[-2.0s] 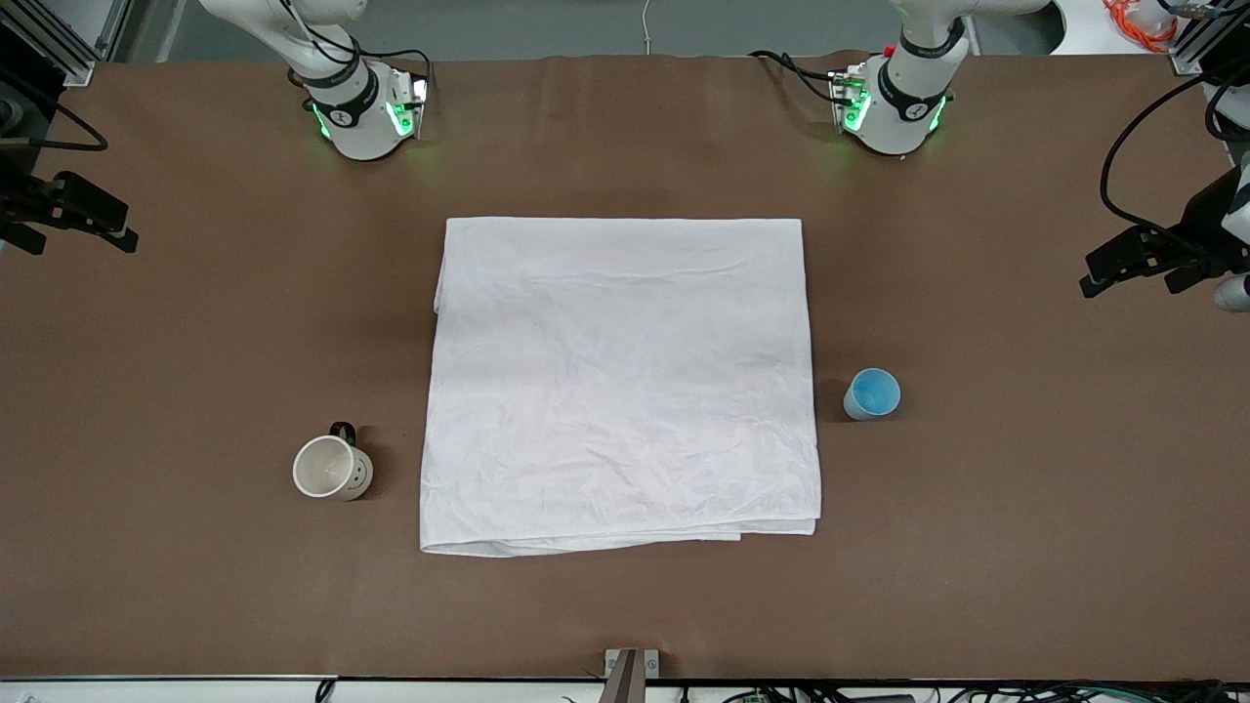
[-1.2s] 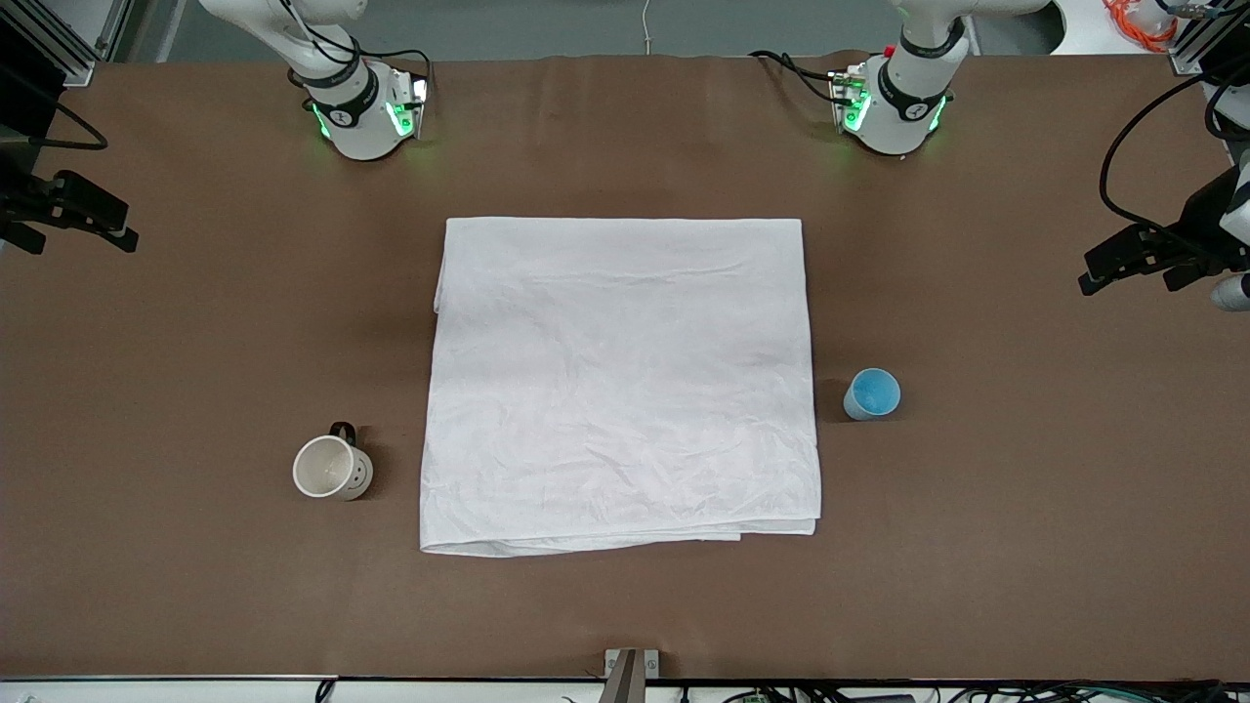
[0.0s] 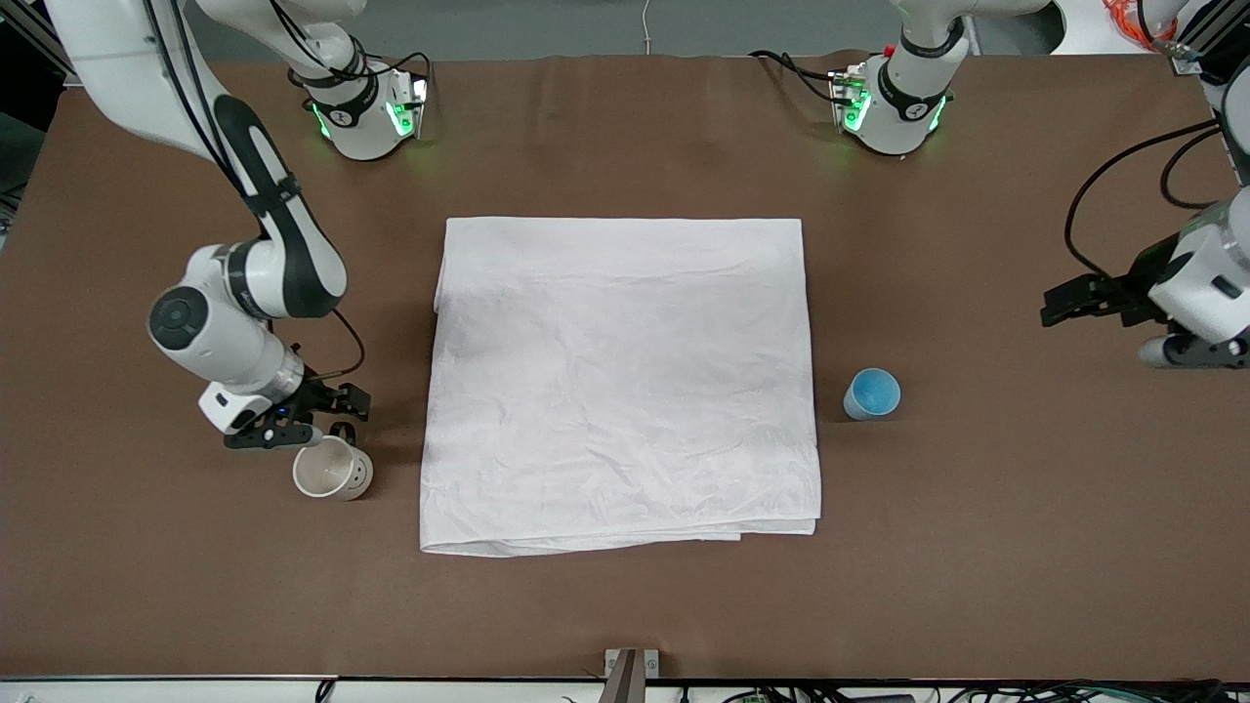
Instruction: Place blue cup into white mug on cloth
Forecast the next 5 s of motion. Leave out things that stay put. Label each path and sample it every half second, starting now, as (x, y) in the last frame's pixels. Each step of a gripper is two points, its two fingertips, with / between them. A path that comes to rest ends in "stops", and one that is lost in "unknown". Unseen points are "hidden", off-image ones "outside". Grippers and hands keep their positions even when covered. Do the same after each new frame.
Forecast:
white mug: (332, 465) (332, 465) (333, 467) (336, 471) (345, 461) (366, 438) (454, 413) (543, 388) (609, 367) stops
blue cup: (871, 394) (871, 394) (871, 394) hidden hidden hidden hidden hidden hidden hidden (762, 393)
robot's left gripper: (1045, 320)/(1119, 320) (946, 349)/(1012, 356) (872, 377)/(931, 385) (826, 387)/(879, 391) (824, 388)/(873, 391) (836, 389)/(856, 390) (849, 391)/(852, 391) (863, 396)/(865, 396) (858, 408)/(860, 408) (810, 399)/(813, 399) (721, 388)/(722, 389)
robot's right gripper: (310, 421)/(361, 417) (316, 439)/(367, 435) (315, 443)/(364, 439) (333, 445)/(350, 443) (337, 443)/(347, 443) (369, 402)/(380, 402) (556, 334)/(567, 335) (603, 334)/(614, 334) (592, 336)/(623, 338) (543, 284)/(602, 288) (360, 253)/(431, 256)

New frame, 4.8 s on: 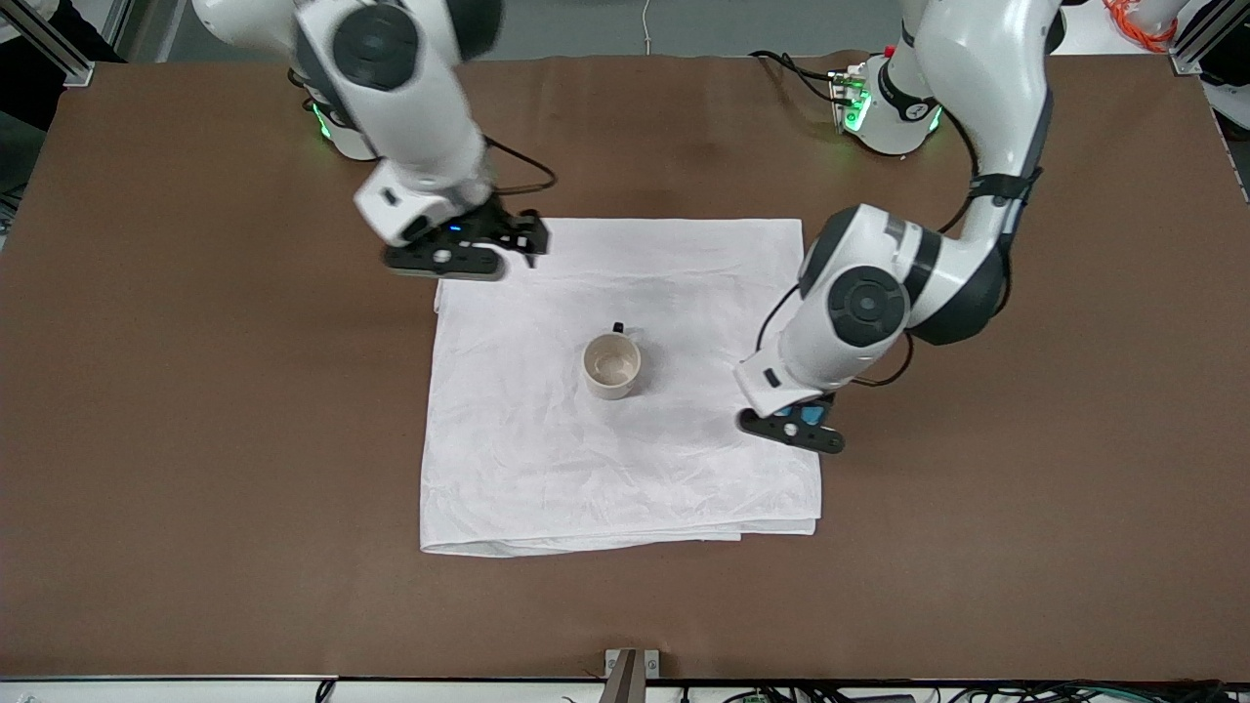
blue cup: (803, 406) (709, 376) (648, 351) (625, 349) (619, 359) stops
robot's left gripper: (767, 398)/(769, 398) (666, 369)/(668, 370) (622, 334)/(623, 336) (607, 334)/(609, 335) (602, 338)/(603, 339) (595, 345)/(604, 353) (603, 337)/(624, 353) (784, 382)/(826, 394) (956, 409)/(1028, 411) (1090, 380)/(1168, 375) (1106, 334)/(1186, 329)
robot's right gripper: (462, 257)/(528, 260) (203, 251)/(280, 253) (96, 265)/(176, 266) (64, 265)/(149, 268) (34, 253)/(120, 259) (37, 251)/(122, 258) (47, 256)/(130, 262) (49, 256)/(133, 261) (53, 255)/(136, 260) (57, 249)/(141, 252) (57, 249)/(142, 249)

